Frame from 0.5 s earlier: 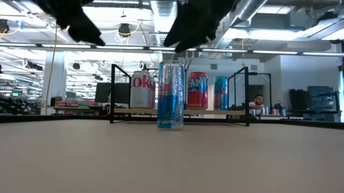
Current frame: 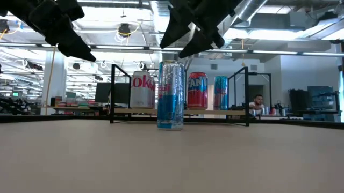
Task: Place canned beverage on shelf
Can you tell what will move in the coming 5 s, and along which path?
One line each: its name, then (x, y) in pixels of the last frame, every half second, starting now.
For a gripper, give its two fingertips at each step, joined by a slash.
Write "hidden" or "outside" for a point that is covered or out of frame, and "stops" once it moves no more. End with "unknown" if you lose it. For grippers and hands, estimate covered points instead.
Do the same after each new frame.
blue and silver Red Bull can: (170, 95) (190, 83) (209, 70) (228, 57) (235, 34) (229, 41) (227, 70) (227, 84) (227, 86) (227, 89) (226, 90)
robot's left gripper: (96, 59)/(91, 52) (96, 60)/(91, 53) (95, 60)/(90, 54) (96, 59)/(91, 53) (95, 62)/(89, 56) (92, 65)/(86, 59) stops
robot's right gripper: (160, 55)/(179, 65) (158, 76)/(179, 81) (167, 76)/(182, 79) (212, 40)/(218, 45) (234, 16)/(233, 23) (220, 32)/(218, 37) (224, 58)/(224, 62) (223, 74)/(220, 76) (223, 74)/(220, 76) (223, 76)/(220, 78) (222, 81)/(219, 83)

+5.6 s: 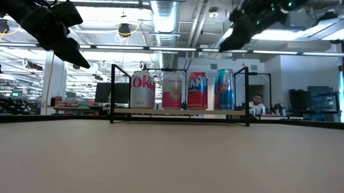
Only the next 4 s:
robot's left gripper: (90, 66)/(84, 60) (91, 66)/(84, 59) (100, 34)/(88, 20) (94, 44)/(88, 30) (93, 61)/(88, 49) (94, 63)/(88, 53) stops
robot's right gripper: (220, 53)/(219, 57) (228, 31)/(222, 44) (236, 33)/(234, 36) (250, 61)/(250, 61) (258, 76)/(257, 77) (257, 80)/(257, 81) (259, 87)/(258, 88) (259, 90)/(259, 90) (259, 90)/(259, 91)

